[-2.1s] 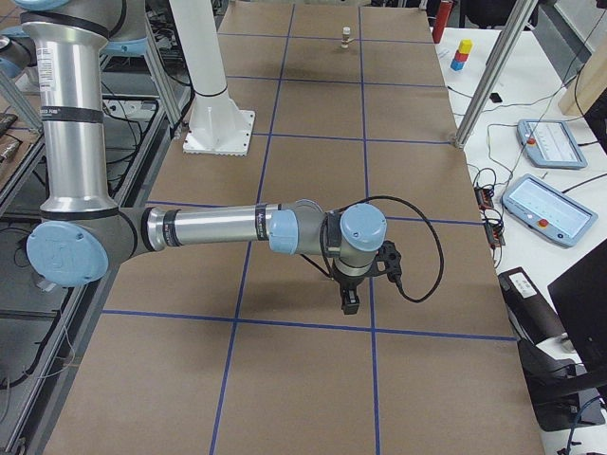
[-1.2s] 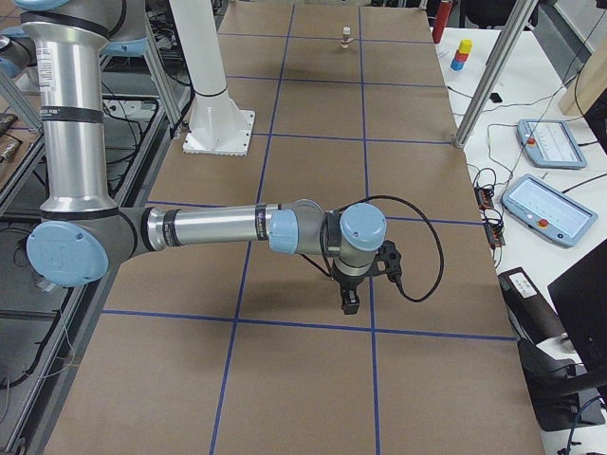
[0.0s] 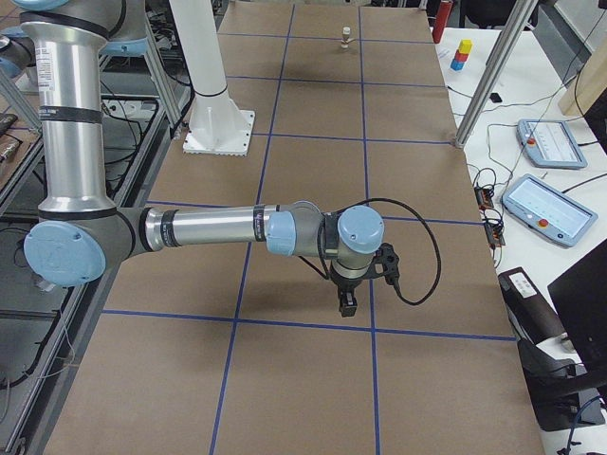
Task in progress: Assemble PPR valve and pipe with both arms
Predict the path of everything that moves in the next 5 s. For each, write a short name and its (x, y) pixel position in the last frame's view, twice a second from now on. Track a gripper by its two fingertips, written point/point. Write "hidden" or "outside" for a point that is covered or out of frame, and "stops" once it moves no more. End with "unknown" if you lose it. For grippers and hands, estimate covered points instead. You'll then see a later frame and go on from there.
robot's left gripper: outside/(346, 4) (351, 6)/(347, 14) (346, 18)/(343, 26) (345, 21)/(342, 29) (342, 25)/(339, 34) (342, 28)/(338, 37) (342, 29)/(338, 37) (342, 31)/(339, 38) stops

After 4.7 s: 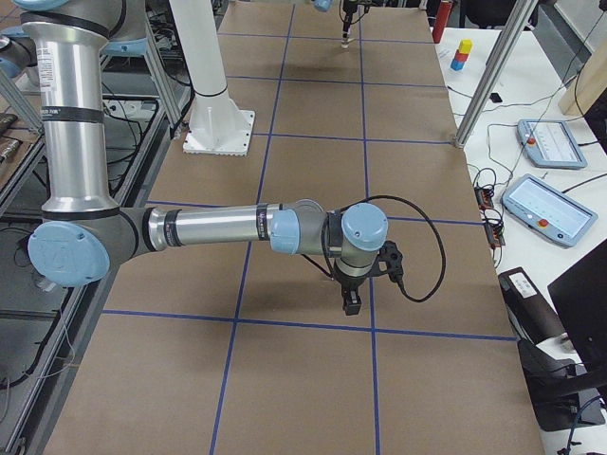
white and brass PPR valve: (346, 38) (353, 37) (361, 36) (363, 49) (360, 76) (356, 109) (352, 123) (349, 129) stops
robot's left gripper: (342, 33)/(340, 39) (343, 35)/(341, 39) (352, 34)/(350, 38) (367, 37)/(367, 42) (357, 74)/(356, 80) (353, 108)/(353, 114) (348, 122)/(347, 128) (346, 125)/(345, 132) stops

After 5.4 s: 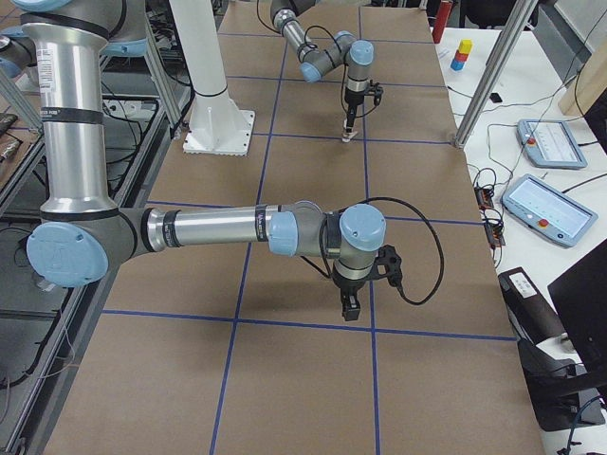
small metal pipe fitting: hidden hidden hidden (337, 274) (337, 274) (337, 274) (337, 274) (337, 274) (337, 274) (337, 274) (357, 237)
robot's left gripper: (348, 118)/(345, 131) (352, 91)/(350, 103) (356, 66)/(354, 77) stops
robot's right gripper: (341, 280)/(347, 313) (344, 276)/(352, 308) (350, 252)/(357, 280) (345, 253)/(351, 280) (340, 257)/(348, 283) (335, 258)/(343, 283) (334, 261)/(340, 281) (334, 264)/(339, 280) (334, 266)/(338, 280) (334, 268)/(337, 277) (349, 252)/(352, 259)

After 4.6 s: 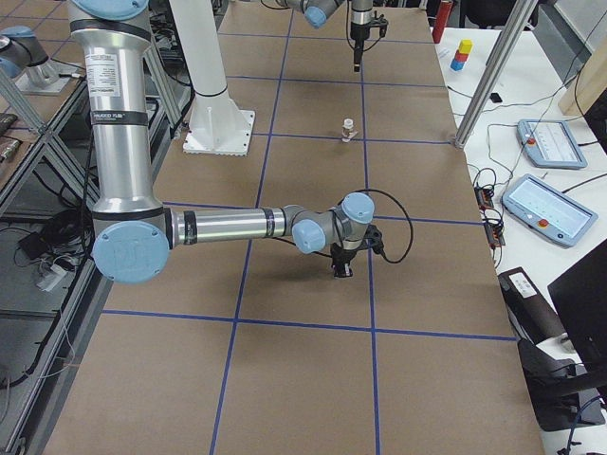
small metal pipe fitting: (337, 274) (361, 230) (373, 185) (361, 138) (351, 119) stops
robot's left gripper: (355, 64)/(353, 74) (355, 62)/(352, 72) (360, 49)/(355, 59) (364, 33)/(357, 43) stops
robot's right gripper: (335, 269)/(337, 276) (355, 244)/(357, 251) (378, 177)/(379, 183) (363, 128)/(363, 133) (348, 113)/(348, 117) (348, 113)/(348, 117) (350, 109)/(350, 113) (351, 110)/(352, 114) (350, 112)/(351, 116) stops

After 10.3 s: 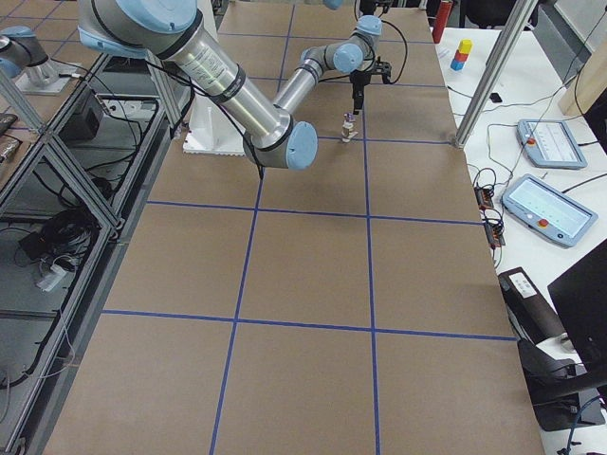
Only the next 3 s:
robot's left gripper: (363, 33)/(357, 42) (364, 30)/(358, 40) (361, 19)/(356, 29) (352, 3)/(346, 12) outside/(339, 0) stops
robot's right gripper: (354, 99)/(355, 114) (363, 109)/(364, 126) (370, 196)/(379, 218) (353, 272)/(362, 303) (356, 276)/(367, 308) (349, 304)/(359, 338) (348, 308)/(357, 342)

